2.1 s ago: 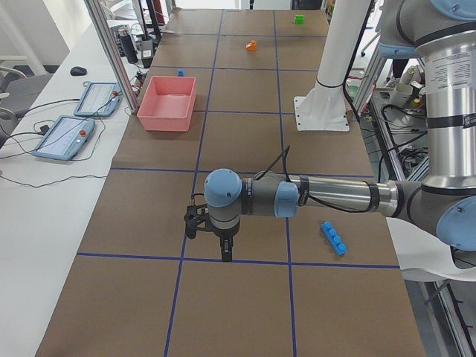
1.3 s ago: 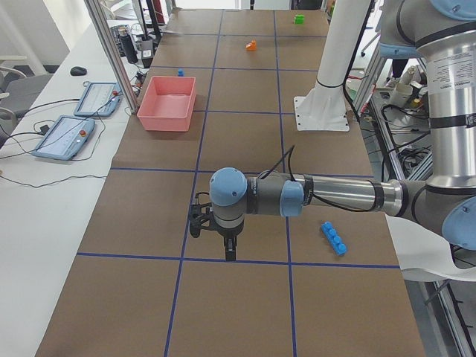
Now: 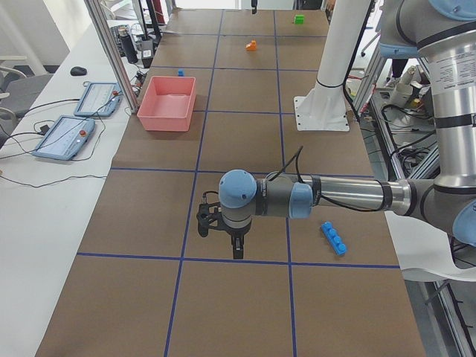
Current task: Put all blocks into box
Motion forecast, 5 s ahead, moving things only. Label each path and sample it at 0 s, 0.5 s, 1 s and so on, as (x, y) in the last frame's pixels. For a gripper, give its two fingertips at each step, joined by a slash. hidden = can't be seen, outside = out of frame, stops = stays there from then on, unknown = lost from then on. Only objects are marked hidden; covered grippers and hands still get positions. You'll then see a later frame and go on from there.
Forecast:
orange block: (251, 46) (251, 46) (251, 46) (251, 46) (251, 46) (246, 47) (225, 53) (199, 61) (181, 72) (168, 83) (174, 98)
robot's left gripper: (238, 253)/(237, 226) (236, 251)/(236, 224) (234, 250)/(235, 223) (233, 249)/(235, 222) (233, 249)/(234, 222) (232, 234)/(235, 208) (233, 211)/(240, 187) (238, 202)/(247, 182) (245, 199)/(254, 180) (248, 200)/(257, 182) (252, 202)/(261, 186)
robot's right gripper: (254, 15)/(255, 14) (245, 35)/(246, 30) (248, 44)/(247, 37) (251, 47)/(250, 40) (253, 48)/(253, 43) (251, 48)/(251, 46) (233, 54)/(234, 52) (203, 64)/(204, 62) (176, 73)/(178, 71) (171, 87)/(173, 84) (172, 93)/(176, 88)

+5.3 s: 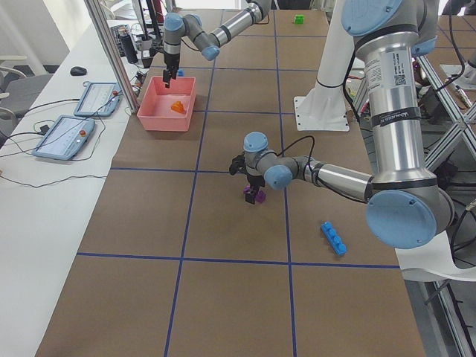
purple block: (255, 194) (254, 193) (250, 186) (224, 157) (190, 121) (168, 104) (167, 109) (166, 114) stops
small blue block: (180, 74) (180, 74) (180, 74) hidden hidden hidden hidden hidden hidden (162, 98) (162, 98)
robot's left gripper: (252, 203)/(262, 187) (253, 202)/(262, 189) (253, 194)/(257, 189) (223, 157)/(226, 151) (191, 117)/(193, 112) (166, 106)/(168, 100) (162, 105)/(164, 100) (160, 105)/(166, 93) (172, 121)/(179, 107) (209, 167)/(220, 152) (248, 207)/(261, 192)
robot's right gripper: (168, 88)/(174, 80) (166, 73)/(172, 66) (172, 70)/(178, 62) (178, 75)/(183, 66) (181, 79)/(185, 71) (180, 79)/(181, 76) (168, 73)/(170, 69) (158, 68)/(160, 65) (164, 86)/(168, 81) (166, 86)/(173, 78) (179, 64)/(185, 57)

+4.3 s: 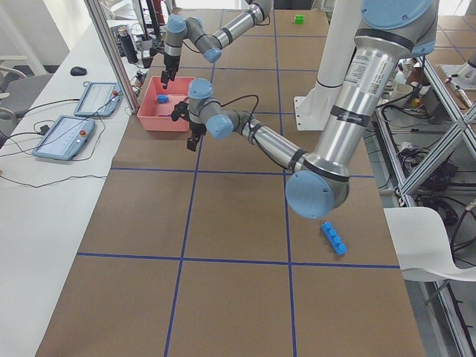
long blue block: (334, 238) (334, 238) (334, 238) (334, 238) (334, 238) (334, 238) (333, 233) (329, 221) (326, 209) (290, 172) (253, 135)
robot's left gripper: (195, 152)/(204, 137) (235, 194)/(247, 179) (270, 221)/(284, 206) (301, 226)/(314, 212) (319, 234)/(335, 222) (325, 239)/(342, 229) (326, 242)/(342, 233) (331, 237)/(337, 234) (324, 215)/(329, 209) (290, 177)/(293, 171) (251, 138)/(253, 132)
robot's right gripper: (165, 89)/(172, 82) (172, 71)/(179, 64) (192, 51)/(198, 45) (217, 38)/(219, 31) (223, 35)/(225, 28) (225, 34)/(226, 27) (228, 30)/(229, 22) (239, 24)/(240, 16) (256, 19)/(255, 12) (267, 15)/(265, 8) (275, 16)/(274, 10)

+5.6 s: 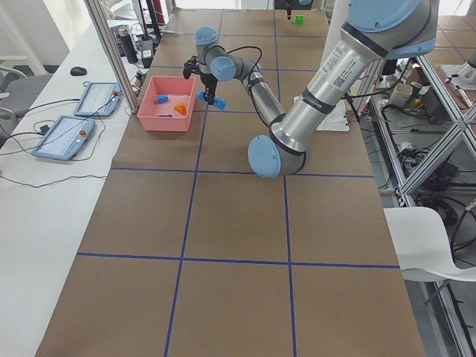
long blue block: (212, 100) (197, 94) (181, 88) (168, 87) (165, 103) (164, 111) stops
green block: (299, 19) (299, 19) (299, 19) (296, 19) (284, 18) (256, 20) (214, 24) (192, 42) (184, 72) (177, 99) (178, 99)
robot's left gripper: (211, 105)/(213, 100) (192, 90)/(193, 85) (179, 89)/(180, 84) (166, 90)/(167, 85) (158, 98)/(160, 90) (160, 91)/(163, 77) (140, 115)/(150, 101) (112, 178)/(130, 159) (118, 216)/(135, 194) (129, 228)/(144, 203) (137, 234)/(152, 210)
robot's right gripper: (289, 20)/(288, 13) (297, 21)/(296, 16) (299, 22)/(299, 16) (301, 23)/(301, 19) (295, 23)/(295, 21) (257, 25)/(258, 24) (213, 29)/(214, 27) (187, 47)/(189, 44) (174, 78)/(176, 75) (166, 80)/(173, 73) (165, 52)/(173, 47)

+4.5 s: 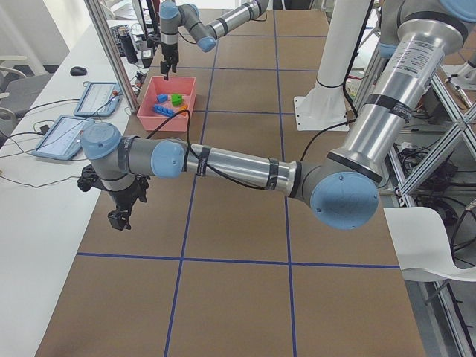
robot's left gripper: (129, 227)/(144, 203) (136, 234)/(151, 209) (144, 238)/(157, 213) (171, 240)/(181, 214) (197, 247)/(205, 220) (214, 262)/(220, 234) (220, 264)/(224, 237) (219, 260)/(222, 232) (220, 259)/(222, 231) (223, 262)/(225, 234) (219, 260)/(221, 232)
robot's right gripper: (167, 81)/(174, 74) (164, 55)/(172, 50) (193, 31)/(196, 26) (219, 15)/(220, 10) (236, 8)/(237, 3) (240, 8)/(240, 1) (239, 8)/(239, 1) (239, 8)/(240, 2) (241, 7)/(243, 1) stops

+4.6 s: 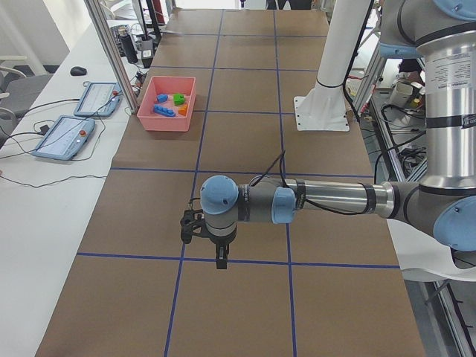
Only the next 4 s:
robot's left gripper: (223, 263)/(225, 235) (218, 259)/(220, 231) stops

